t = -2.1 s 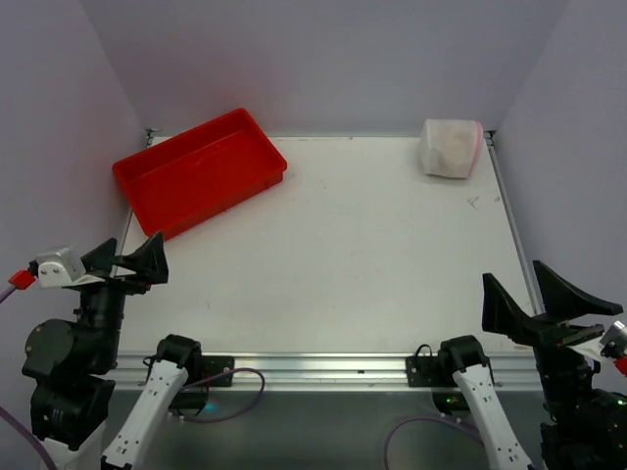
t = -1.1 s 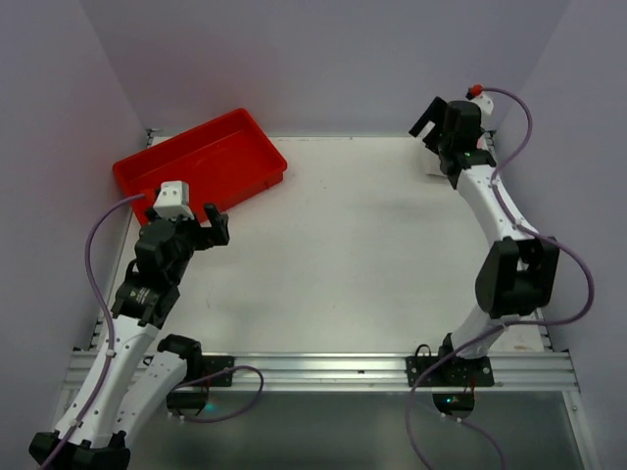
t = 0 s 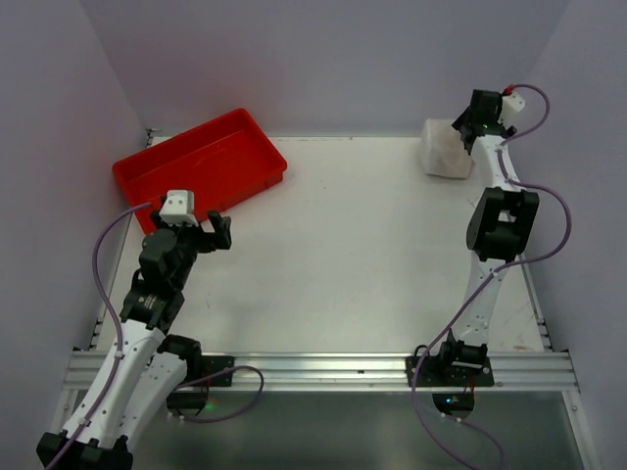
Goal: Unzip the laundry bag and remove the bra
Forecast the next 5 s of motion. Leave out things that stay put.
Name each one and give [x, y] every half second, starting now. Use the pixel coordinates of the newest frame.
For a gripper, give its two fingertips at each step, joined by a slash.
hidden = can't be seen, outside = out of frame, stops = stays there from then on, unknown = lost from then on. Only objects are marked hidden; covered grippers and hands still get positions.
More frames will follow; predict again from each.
white mesh laundry bag with pink zipper: [451, 149] [438, 149] [388, 199] [342, 254] [300, 291] [300, 290] [300, 288] [294, 272] [306, 248] stops
robot's left gripper: [192, 216]/[228, 217] [192, 216]/[228, 217] [203, 212]/[237, 212] [213, 238]/[242, 235] [224, 247]/[253, 242] [252, 244]/[277, 240] [274, 247]/[296, 246] [272, 262]/[292, 259] [274, 258]/[296, 255] [244, 241]/[269, 233] [258, 243]/[278, 238]
robot's right gripper: [466, 128]/[487, 147] [454, 145]/[454, 145] [401, 167]/[401, 167] [343, 257]/[345, 255] [297, 294]/[317, 275] [337, 278]/[367, 272] [321, 292]/[343, 292] [295, 236]/[315, 235] [320, 214]/[345, 211] [341, 252]/[367, 251] [333, 254]/[356, 252]

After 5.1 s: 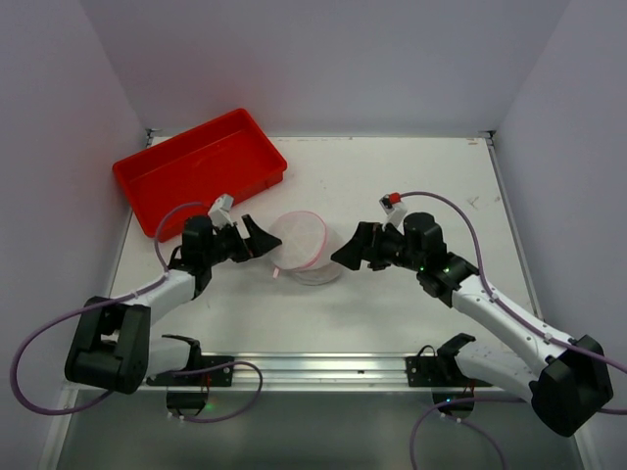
robot's left gripper: [261, 246]/[280, 241] [274, 254]/[281, 252] [287, 247]/[288, 247] [284, 247]/[284, 247] [284, 252]/[284, 252] [284, 253]/[284, 253] [285, 253]/[285, 253] [290, 250]/[290, 250] [290, 250]/[290, 250] [293, 247]/[293, 247] [297, 241]/[297, 241]
robot's right gripper: [333, 256]/[355, 254] [331, 257]/[351, 253] [325, 263]/[348, 255] [296, 290]/[313, 284] [285, 285]/[295, 283] [289, 279]/[297, 278] [290, 280]/[298, 280] [291, 282]/[298, 282] [295, 279]/[303, 280] [303, 270]/[317, 272] [299, 274]/[313, 275]

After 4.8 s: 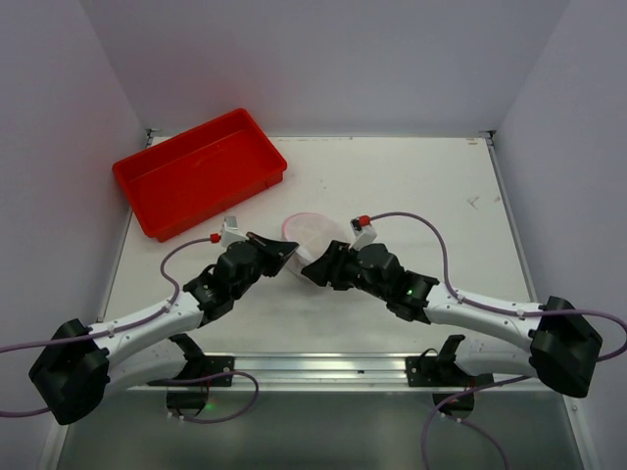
robot's right gripper: [303, 270]/[316, 271] [296, 273]/[309, 274] [295, 266]/[306, 267] [300, 266]/[310, 268] [302, 261]/[310, 263] [301, 261]/[308, 262] [310, 262]/[324, 265] [303, 269]/[315, 271] [297, 267]/[309, 268] [297, 263]/[308, 264] [295, 260]/[305, 262]

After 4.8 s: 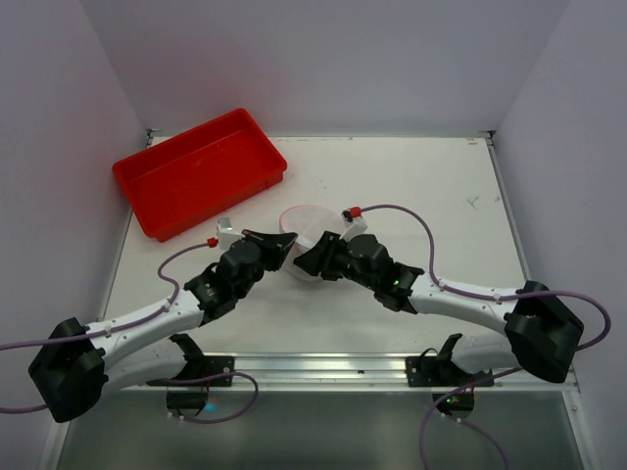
white mesh laundry bag with pink zipper: [312, 242] [310, 242] [309, 243] [308, 244] [304, 248] [296, 249] [291, 247] [292, 248] [302, 247] stops
robot's left gripper: [294, 234]/[294, 234] [293, 234]/[293, 234] [291, 236]/[291, 236] [290, 237]/[290, 237] [279, 235]/[279, 235] [269, 227]/[283, 219] [256, 256]/[271, 243] [276, 259]/[280, 254] [277, 240]/[277, 240] [262, 227]/[284, 218] [282, 249]/[295, 242]
robot's right gripper: [295, 260]/[305, 261] [295, 257]/[304, 258] [299, 256]/[302, 256] [305, 257]/[305, 257] [319, 264]/[320, 263] [313, 270]/[313, 270] [287, 268]/[287, 268] [287, 267]/[288, 267] [321, 262]/[321, 262] [310, 268]/[310, 267] [294, 264]/[294, 264]

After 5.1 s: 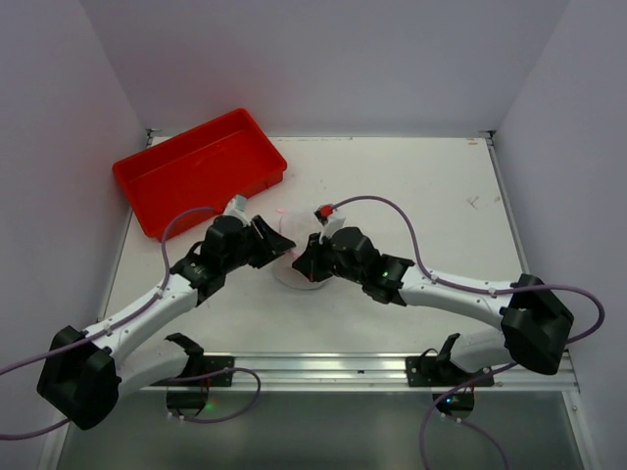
white mesh laundry bag with pink zipper: [304, 249] [302, 247] [302, 243] [302, 245] [299, 242] [311, 239] [315, 243] [312, 248] [309, 254] [310, 262] [310, 264]
robot's left gripper: [284, 250]/[293, 243] [282, 233]/[282, 233] [265, 218]/[289, 209] [284, 250]/[293, 245] [281, 235]/[281, 235] [275, 219]/[286, 220] [270, 245]/[289, 237] [289, 244]/[289, 244] [294, 287]/[309, 281] [275, 265]/[295, 255] [270, 265]/[288, 256]
robot's right gripper: [294, 264]/[294, 264] [326, 262]/[326, 262] [311, 266]/[311, 266] [293, 265]/[293, 265] [328, 256]/[328, 256] [337, 259]/[337, 259] [299, 265]/[299, 264] [307, 267]/[307, 267] [338, 264]/[340, 263] [330, 252]/[356, 237] [307, 259]/[332, 242]

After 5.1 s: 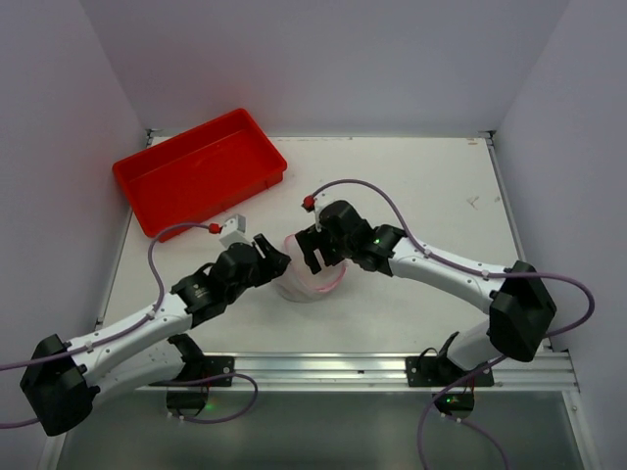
white mesh laundry bag with pink zipper: [310, 264] [312, 266] [313, 261] [312, 263] [313, 264] [319, 266] [328, 267] [333, 269] [338, 270] [326, 265] [318, 264]
beige bra: [311, 273] [311, 273] [311, 273] [311, 273] [311, 273] [315, 270] [315, 269] [314, 270] [314, 271] [303, 268] [297, 267]
robot's left gripper: [272, 264]/[288, 257] [276, 270]/[276, 270] [279, 278]/[279, 278] [279, 276]/[279, 276] [279, 275]/[279, 275] [277, 277]/[277, 277] [266, 248]/[288, 242] [337, 237]/[357, 241] [332, 262]/[349, 269] [328, 261]/[328, 261] [321, 258]/[321, 258]
robot's right gripper: [307, 260]/[332, 243] [319, 258]/[343, 245] [358, 237]/[384, 234] [307, 242]/[334, 228] [293, 254]/[322, 233] [349, 222]/[384, 211] [361, 240]/[393, 238] [363, 256]/[389, 264] [367, 262]/[390, 275] [361, 263]/[382, 275] [338, 250]/[358, 255]

